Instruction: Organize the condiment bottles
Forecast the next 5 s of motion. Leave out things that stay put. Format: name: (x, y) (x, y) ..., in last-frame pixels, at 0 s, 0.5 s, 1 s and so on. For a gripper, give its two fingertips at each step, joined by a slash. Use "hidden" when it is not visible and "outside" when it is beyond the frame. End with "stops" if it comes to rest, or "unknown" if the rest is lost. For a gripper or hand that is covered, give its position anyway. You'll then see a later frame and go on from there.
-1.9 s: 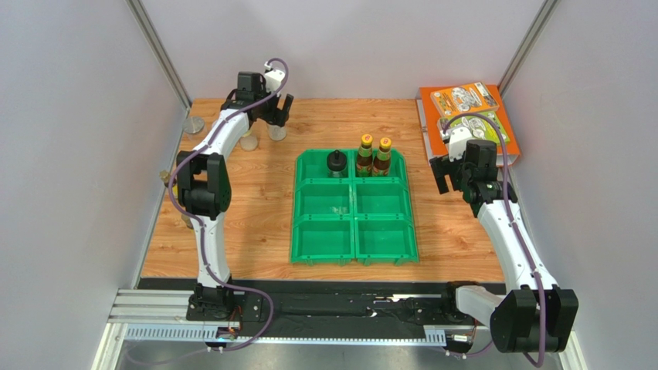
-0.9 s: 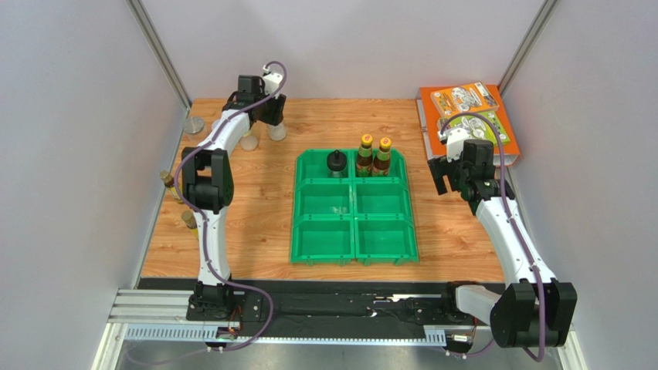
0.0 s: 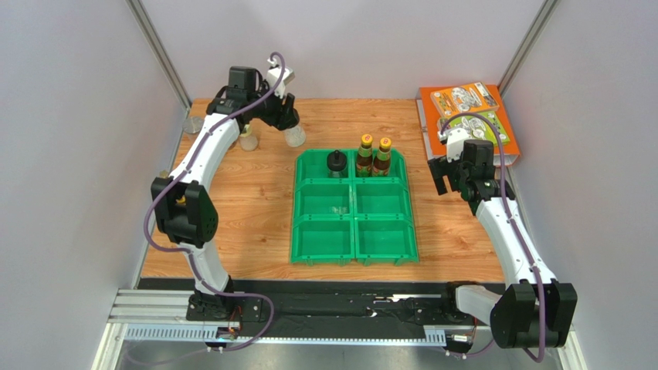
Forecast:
black-capped shaker bottle: (293, 131) (311, 163) (316, 166) stops
cream-capped spice shaker: (247, 136) hidden (247, 136) (247, 136) (247, 136) (247, 136) (247, 136) (247, 136) (248, 139) (250, 141) (263, 130)
robot's left gripper: (285, 113)/(297, 121) (306, 144)/(317, 155) (312, 153)/(323, 163) (312, 155)/(322, 166) (310, 161)/(326, 177) (265, 108)/(289, 126) (239, 120)/(261, 129) (236, 117)/(259, 125) (239, 125)/(258, 132) (245, 129)/(257, 133) (262, 117)/(273, 126)

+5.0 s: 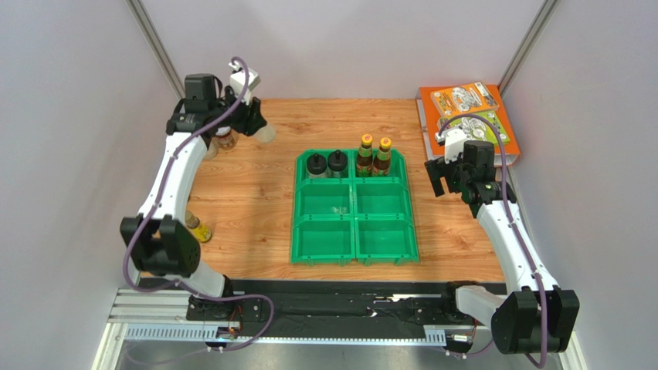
cream-capped spice shaker: (260, 128) (344, 184) (361, 192) (366, 195) stops
robot's left gripper: (256, 115)/(268, 124) (347, 167)/(351, 181) (368, 178)/(372, 190) (372, 182)/(377, 195) (369, 188)/(374, 200) (363, 187)/(369, 211) (303, 119)/(322, 145) (245, 99)/(270, 111) (242, 100)/(266, 107) (206, 109)/(232, 113) (207, 110)/(232, 116)

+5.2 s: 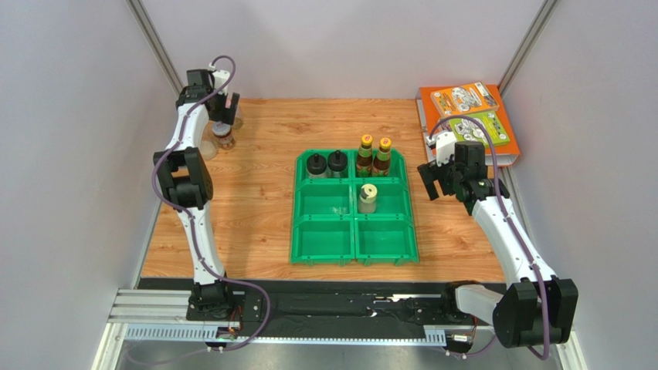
white-lidded brown sauce jar: (223, 133) (221, 139) (218, 144) (218, 146) (218, 146) (218, 146) (219, 146) (238, 154) (264, 163) (290, 174) (318, 189)
robot's left gripper: (209, 114)/(233, 120) (215, 121)/(233, 125) (222, 128)/(236, 132) (216, 125)/(238, 132) (214, 131)/(233, 143) (211, 135)/(228, 150) (212, 137)/(224, 149) (230, 142)/(241, 152) (263, 153)/(272, 164) (282, 162)/(289, 178) (319, 174)/(323, 193)

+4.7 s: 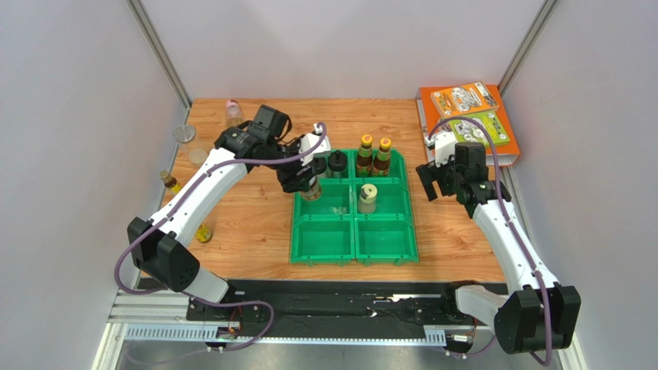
white-lidded brown sauce jar: (308, 187) (328, 191) (336, 199) stops
robot's left gripper: (304, 170)/(309, 189) (327, 178)/(332, 195) (336, 191)/(340, 208) (338, 189)/(343, 210) (318, 157)/(328, 186) (205, 121)/(233, 135) (169, 127)/(199, 131) (147, 168)/(178, 168) (157, 181)/(185, 181) (167, 179)/(177, 180) (172, 177)/(181, 177)

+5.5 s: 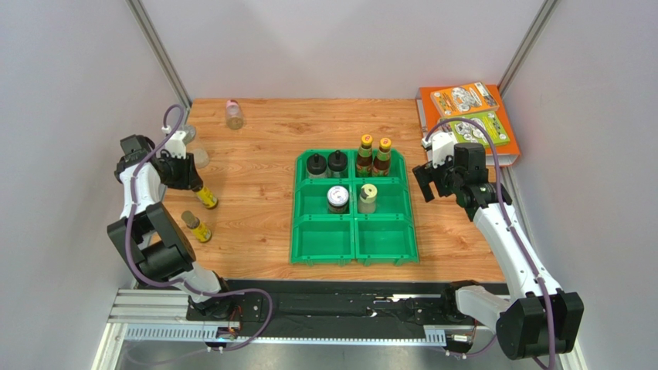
small yellow-labeled bottle: (203, 193) (234, 181) (278, 187) (316, 208) (336, 223) (341, 229) stops
robot's left gripper: (194, 181)/(202, 182) (221, 166)/(228, 170) (282, 170)/(286, 178) (323, 193)/(325, 202) (341, 212)/(343, 220) (349, 216)/(350, 224) (348, 215)/(349, 233) (342, 201)/(343, 231) (254, 166)/(274, 188) (185, 198)/(216, 204) (180, 214)/(210, 217)

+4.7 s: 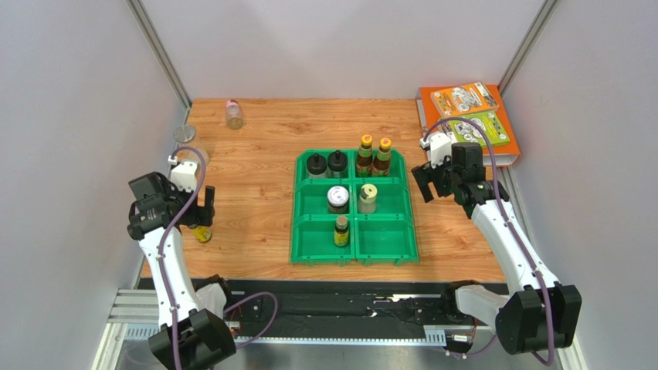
small yellow-labeled bottle: (197, 228) (197, 228) (197, 228) (209, 224) (246, 203) (294, 211) (311, 223) (317, 227) stops
robot's left gripper: (183, 208)/(214, 212) (180, 215)/(207, 217) (189, 217)/(198, 218) (197, 215)/(206, 217) (241, 189)/(248, 195) (297, 196)/(300, 204) (316, 208)/(318, 217) (321, 214)/(322, 223) (323, 214)/(326, 230) (321, 197)/(325, 228) (279, 118)/(300, 135)

